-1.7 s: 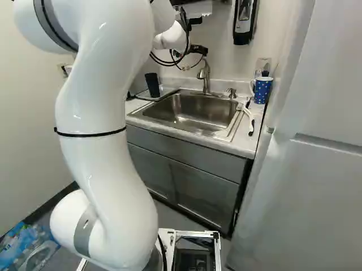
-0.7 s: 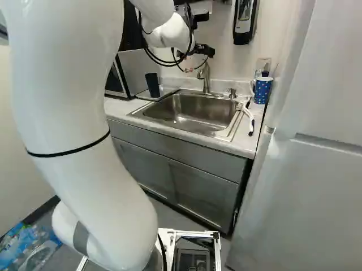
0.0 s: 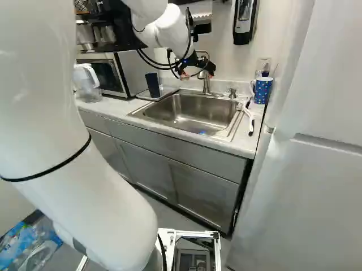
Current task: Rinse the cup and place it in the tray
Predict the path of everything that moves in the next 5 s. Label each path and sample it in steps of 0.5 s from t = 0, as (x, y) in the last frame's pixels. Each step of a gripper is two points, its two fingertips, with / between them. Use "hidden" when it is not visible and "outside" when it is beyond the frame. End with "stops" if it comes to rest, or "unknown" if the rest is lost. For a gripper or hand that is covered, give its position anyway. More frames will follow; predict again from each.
black gripper with orange fingertips: (186, 78)/(210, 78) (183, 87)/(209, 88) (181, 95)/(208, 97) stops

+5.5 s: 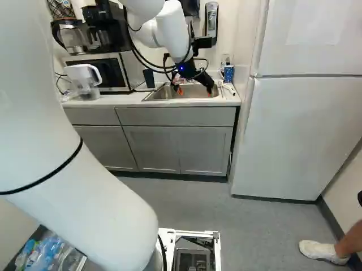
black gripper with orange fingertips: (182, 95)/(209, 97) (182, 95)/(209, 97) (180, 96)/(207, 98) (178, 100)/(204, 101) (174, 104)/(199, 105) (170, 108)/(194, 109) (166, 113)/(190, 115) (162, 119)/(186, 120) (158, 125)/(182, 126) (156, 127)/(180, 128) (155, 128)/(179, 130)

